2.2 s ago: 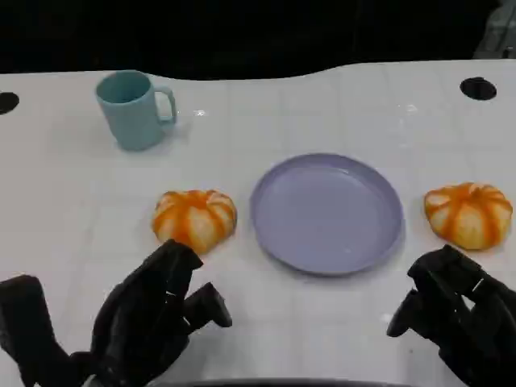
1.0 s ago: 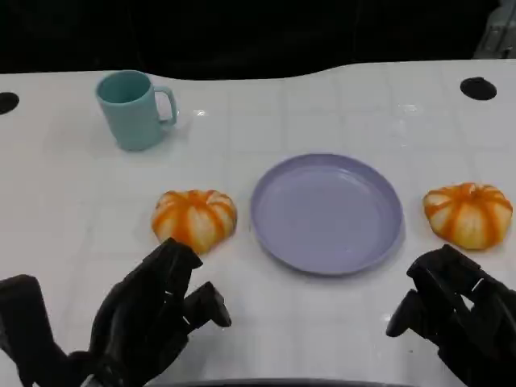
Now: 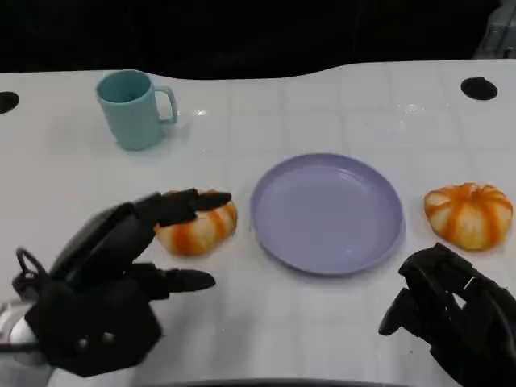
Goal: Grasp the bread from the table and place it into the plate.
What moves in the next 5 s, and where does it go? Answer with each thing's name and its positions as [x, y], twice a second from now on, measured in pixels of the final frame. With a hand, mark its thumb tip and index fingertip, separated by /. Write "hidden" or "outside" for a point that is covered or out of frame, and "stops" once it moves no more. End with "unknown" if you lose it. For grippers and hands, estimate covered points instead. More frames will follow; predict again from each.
orange striped bread roll: [194, 222] [194, 222] [194, 222] [194, 221] [194, 216] [194, 212] [195, 211] [197, 207] [197, 181] [220, 149] [272, 140]
left robot hand: [212, 281]/[228, 197] [210, 274]/[228, 192] [207, 268]/[228, 186] [205, 260]/[226, 182] [201, 250]/[217, 182] [198, 240]/[208, 181] [196, 240]/[212, 191] [197, 236]/[211, 192] [198, 213]/[208, 170] [220, 184]/[230, 140] [268, 174]/[280, 129]
right robot hand: [383, 331]/[402, 272] [384, 332]/[403, 272] [384, 332]/[403, 272] [385, 333]/[403, 272] [385, 335]/[404, 273] [386, 337]/[405, 275] [388, 340]/[406, 278] stops

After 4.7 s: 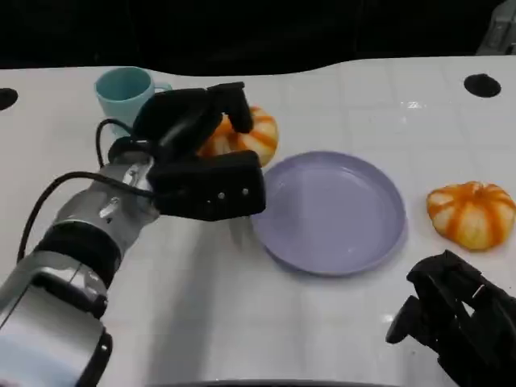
orange striped bread roll: [236, 139] [295, 141] [310, 167] [320, 189] hidden hidden [320, 233] stops
left robot hand: [235, 174]/[245, 129] [290, 174]/[304, 129] [304, 198]/[321, 158] [314, 216]/[331, 180] [317, 223]/[337, 171] [320, 218]/[340, 154] [321, 190]/[332, 120] [294, 174]/[313, 110] [265, 204]/[263, 145] [237, 261]/[212, 202] [222, 315]/[195, 252]
right robot hand: [390, 340]/[410, 278] [388, 343]/[407, 281] [384, 345]/[404, 282] [381, 347]/[399, 285] [381, 347]/[400, 284] [381, 346]/[400, 283] [382, 344]/[402, 282] [384, 342]/[404, 281] [385, 342]/[404, 281] [384, 346]/[403, 284] [384, 349]/[403, 288]

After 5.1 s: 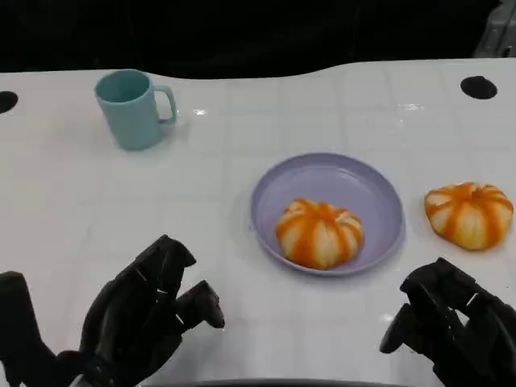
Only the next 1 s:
left robot hand: [220, 325]/[193, 261] [219, 335]/[193, 273] [220, 338]/[195, 276]

